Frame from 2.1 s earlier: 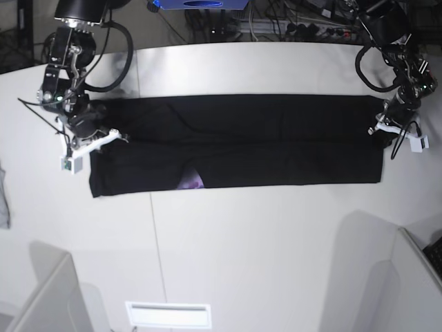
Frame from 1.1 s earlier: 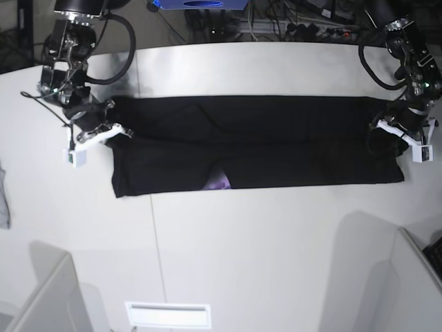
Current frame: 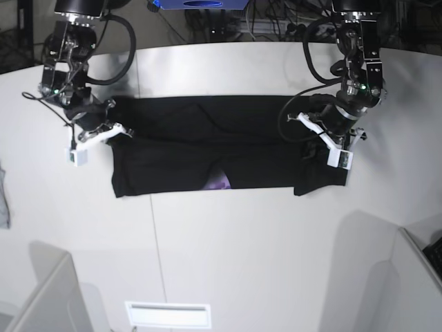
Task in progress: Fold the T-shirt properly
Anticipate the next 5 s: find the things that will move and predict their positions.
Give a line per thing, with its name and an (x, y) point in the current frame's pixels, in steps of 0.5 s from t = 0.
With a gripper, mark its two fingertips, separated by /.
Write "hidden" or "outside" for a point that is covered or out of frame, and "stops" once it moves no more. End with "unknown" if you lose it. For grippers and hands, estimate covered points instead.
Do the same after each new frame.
black T-shirt with sun print: (228, 144) (221, 144) (218, 144) stops
robot's left gripper: (302, 157)/(299, 157) (267, 164)/(264, 163) (252, 161)/(249, 160) (250, 156)/(247, 155) (257, 163)/(232, 155) (234, 155)/(206, 143) (357, 158)/(357, 158) (372, 134)/(372, 134) (339, 148)/(339, 148) (318, 158)/(318, 158) (311, 162)/(310, 162)
robot's right gripper: (119, 148)/(118, 148) (102, 146)/(101, 146) (103, 147)/(103, 146) (103, 149)/(102, 148) (103, 149)/(102, 148) (103, 151)/(102, 150) (124, 174)/(102, 163) (120, 169)/(100, 157) (137, 161)/(120, 155) (129, 155)/(128, 155) (123, 155)/(121, 154)

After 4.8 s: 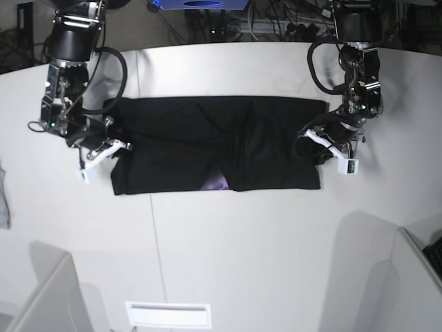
black T-shirt with sun print: (217, 145) (210, 143) (209, 142) (229, 144) (228, 146) (216, 147) (218, 147) stops
robot's left gripper: (312, 162)/(312, 162) (302, 161)/(301, 161) (301, 164)/(301, 164) (304, 163)/(304, 163) (282, 161)/(282, 161) (258, 165)/(258, 165) (265, 165)/(265, 165) (308, 157)/(308, 157) (354, 141)/(353, 141) (364, 139)/(364, 139) (364, 139)/(364, 139)
robot's right gripper: (128, 157)/(126, 156) (123, 166)/(122, 165) (143, 170)/(141, 169) (197, 172)/(195, 172) (209, 184)/(207, 184) (205, 186)/(203, 186) (232, 180)/(230, 180) (239, 172)/(237, 172) (242, 165)/(240, 165) (274, 156)/(256, 157) (311, 147)/(294, 155)

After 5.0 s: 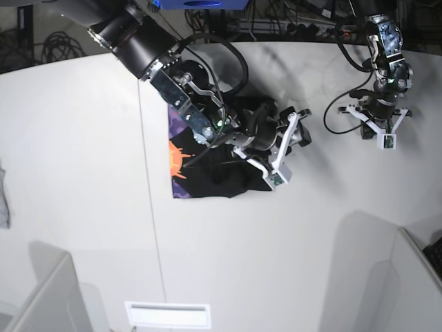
black T-shirt with sun print: (222, 147) (222, 146) (223, 146) (224, 146) (224, 146) (224, 146) (224, 146) (224, 146) (220, 140) (215, 132) (210, 127)
robot's left gripper: (364, 139)/(364, 139) (375, 138)/(375, 138) (374, 131)/(374, 131) (374, 131)/(374, 131) (361, 133)/(361, 133) (316, 156)/(314, 155) (291, 159)/(260, 153) (267, 158)/(239, 154) (241, 149)/(237, 147) (234, 149)/(231, 145) (227, 150)/(226, 144)
robot's right gripper: (311, 147)/(294, 155) (217, 176)/(217, 176) (222, 187)/(221, 187) (288, 178)/(288, 178) (225, 187)/(225, 187) (130, 173)/(130, 173) (110, 158)/(110, 157) (100, 153)/(100, 153) (93, 148)/(93, 148) (60, 124)/(60, 123) (64, 101)/(64, 101)

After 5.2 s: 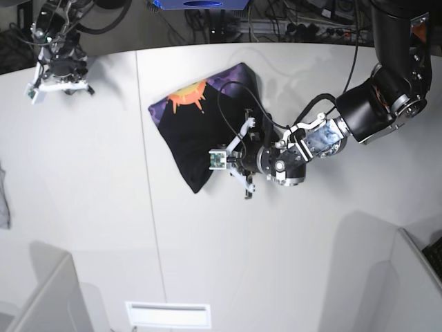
black T-shirt with sun print: (208, 126) (197, 128) (191, 131) (182, 131) (181, 134) (184, 138) stops
robot's left gripper: (225, 148)/(225, 143) (207, 152)/(207, 146) (195, 155)/(196, 150) (181, 153)/(182, 148) (181, 158)/(182, 153) (182, 174)/(187, 154) (163, 230)/(166, 192) (210, 217)/(209, 215) (262, 141)/(262, 141) (294, 53)/(294, 53) outside
robot's right gripper: (69, 96)/(69, 95) (76, 93)/(76, 93) (89, 93)/(89, 92) (112, 108)/(112, 108) (125, 100)/(125, 100) (126, 92)/(126, 91) (126, 92)/(126, 92) (106, 106)/(106, 106) (87, 85)/(87, 85) (82, 23)/(82, 23) outside

